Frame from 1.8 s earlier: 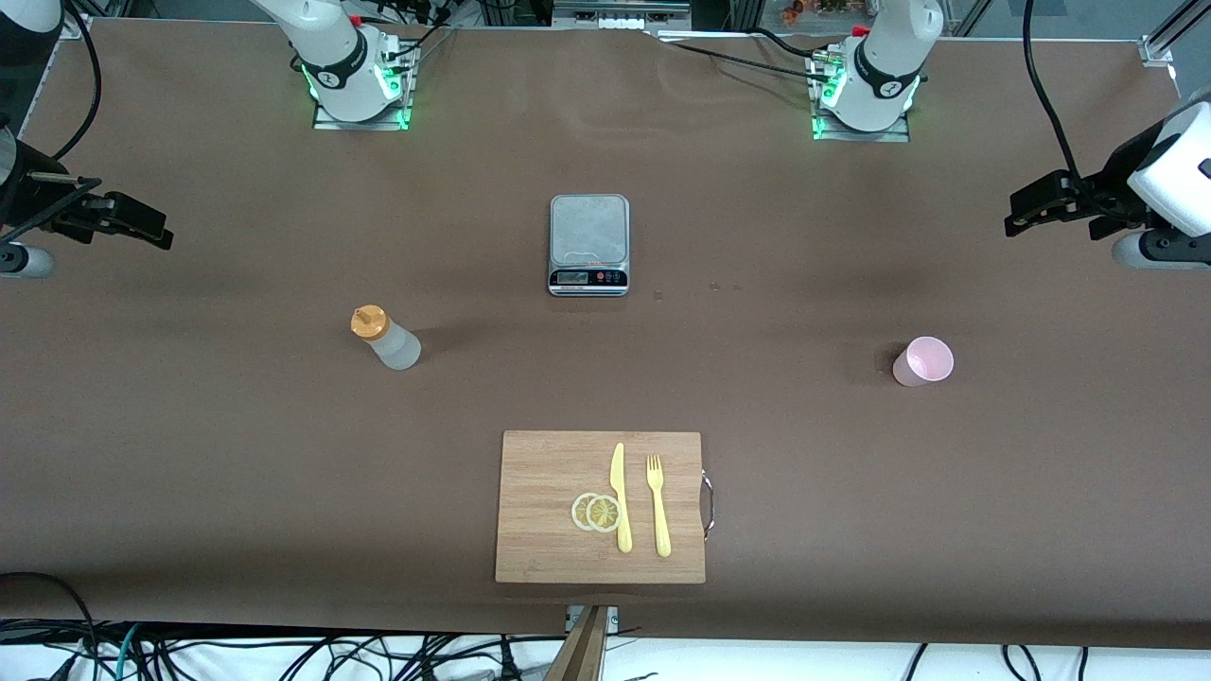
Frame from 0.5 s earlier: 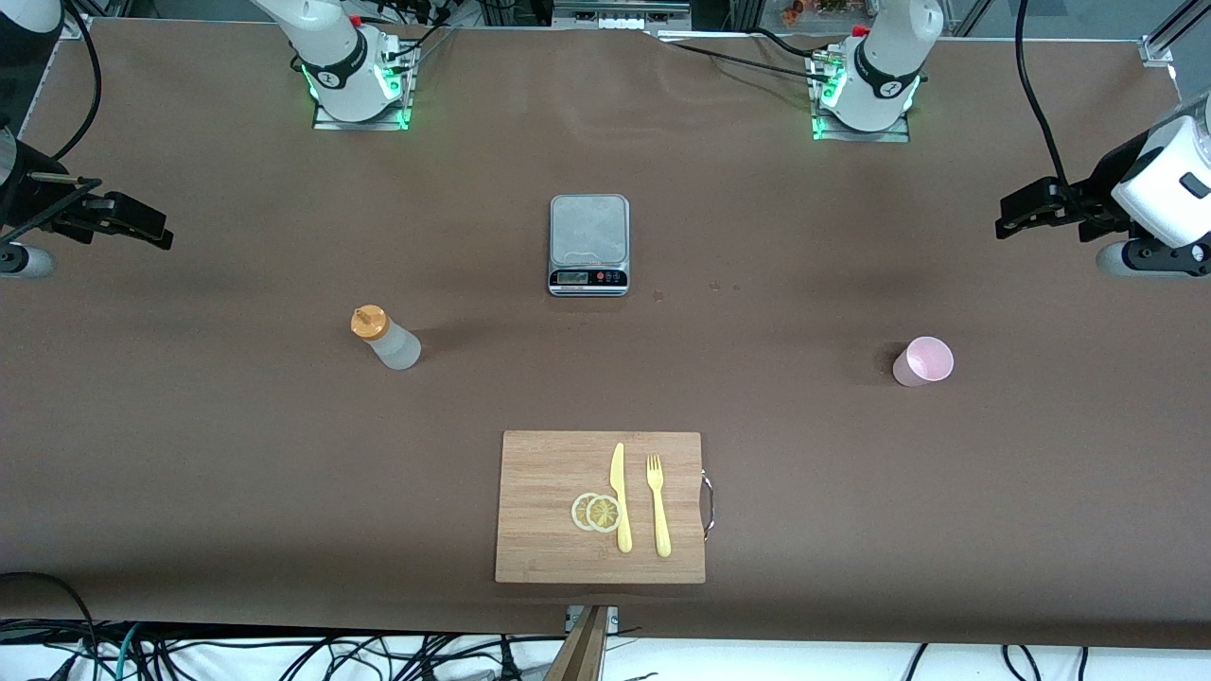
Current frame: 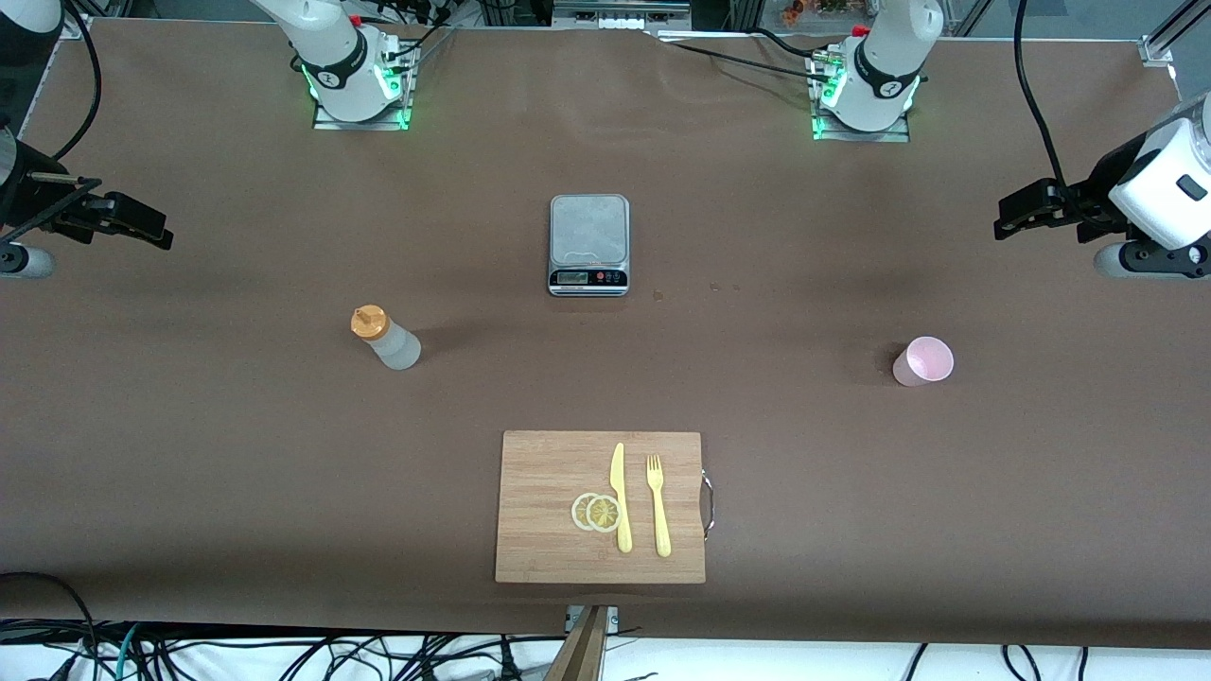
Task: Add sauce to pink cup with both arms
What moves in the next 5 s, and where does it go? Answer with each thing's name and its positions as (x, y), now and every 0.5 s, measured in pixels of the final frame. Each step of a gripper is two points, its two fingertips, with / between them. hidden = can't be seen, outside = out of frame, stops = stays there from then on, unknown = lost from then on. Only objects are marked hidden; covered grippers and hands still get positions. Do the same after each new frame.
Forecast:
pink cup: (923, 361) (923, 361) (923, 361) (923, 361) (923, 361) (923, 361) (923, 361) (921, 362) (908, 367) (818, 347) (679, 293)
robot's left gripper: (1000, 231)/(1075, 233) (992, 229)/(1068, 233) (996, 235)/(1071, 237) (992, 297)/(1060, 296) (959, 357)/(1018, 363) (931, 362)/(983, 367) (930, 362)/(975, 366) (941, 363)/(957, 365) (947, 365)/(949, 365) (849, 360)/(850, 360) (694, 282)/(696, 282)

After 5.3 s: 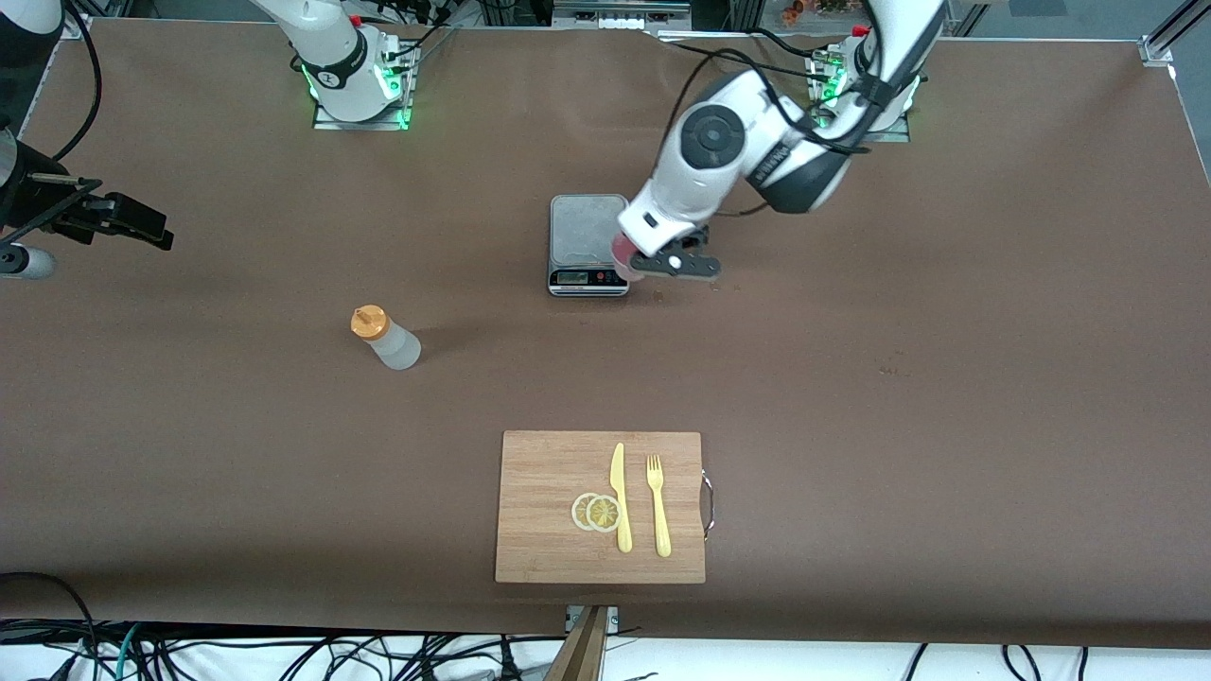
pink cup: (630, 257) (593, 217) (587, 219) hidden hidden (592, 216) stops
robot's left gripper: (651, 243)/(652, 243) (614, 212)/(615, 212) (603, 213)/(607, 213) (589, 222)/(628, 222) (637, 250)/(697, 245) (848, 257)/(920, 256) (998, 210)/(1073, 214) (988, 192)/(1063, 195) stops
robot's right gripper: (94, 237)/(166, 243) (95, 238)/(167, 244) (129, 261)/(197, 265) (204, 306)/(248, 277) (291, 333)/(301, 284) (344, 351)/(347, 300) (375, 348)/(374, 298) (394, 355)/(390, 305) (406, 358)/(401, 309) (416, 351)/(412, 322) (417, 346)/(414, 326)

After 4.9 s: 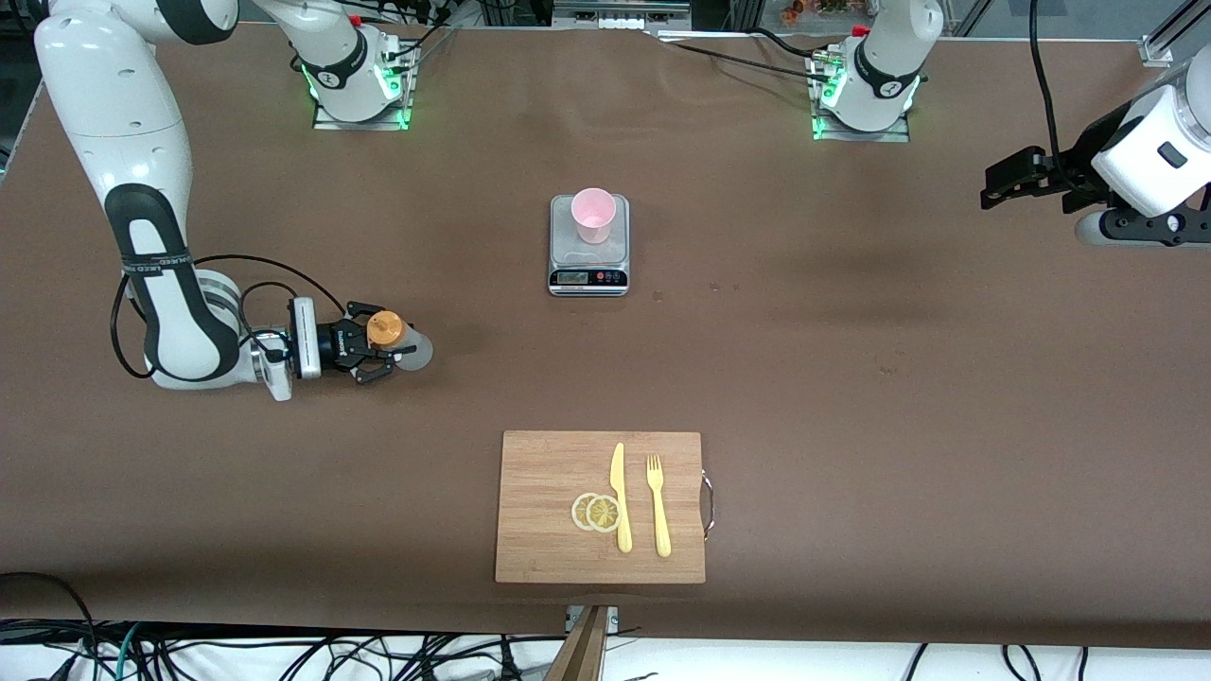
sauce bottle with orange cap: (399, 342) (407, 327) (462, 283) (491, 244) (501, 225) (508, 216) (506, 214) (505, 222) (475, 269) (430, 314) (377, 336)
robot's right gripper: (417, 346)/(414, 326) (424, 334)/(419, 313) (456, 293)/(452, 272) (495, 257)/(494, 235) (500, 234)/(501, 213) (507, 227)/(508, 207) (502, 226)/(502, 207) (506, 232)/(507, 212) (506, 270)/(504, 249) (426, 330)/(423, 308) (395, 341)/(391, 320)

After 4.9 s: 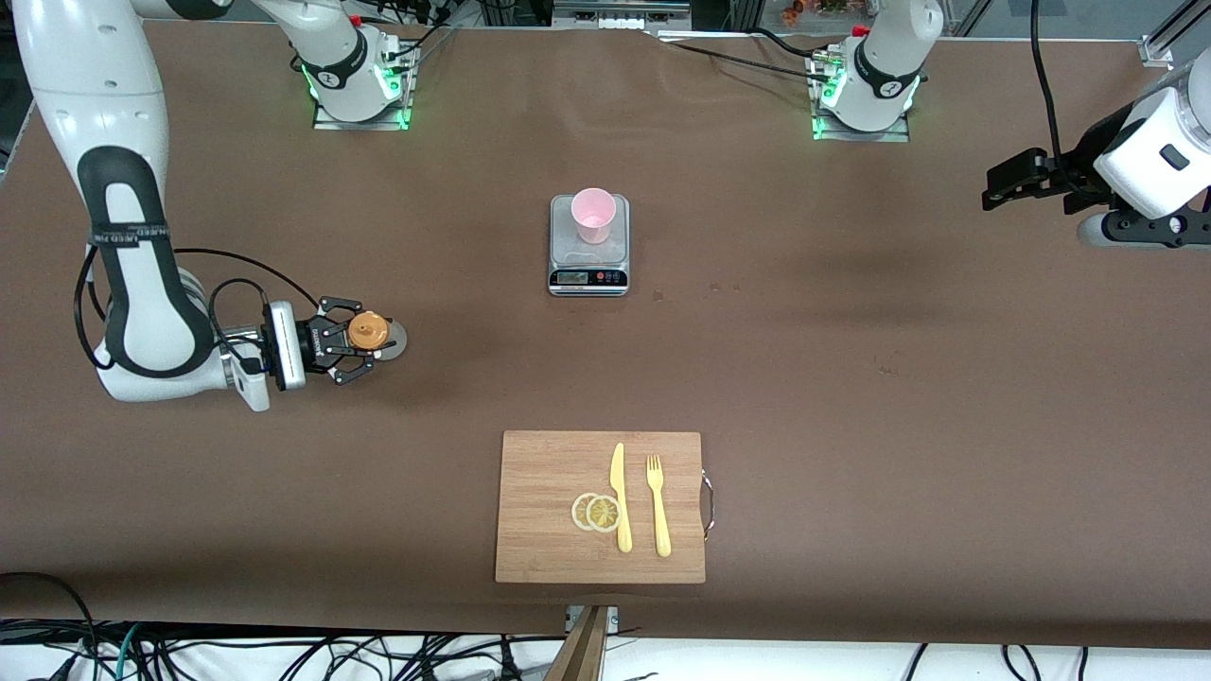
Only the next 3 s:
robot's right gripper: (397, 341)/(393, 320) (393, 339)/(388, 319) (385, 337)/(378, 308) (335, 338)/(322, 288) (235, 335)/(243, 279) (188, 307)/(238, 270) (133, 259)/(204, 257)

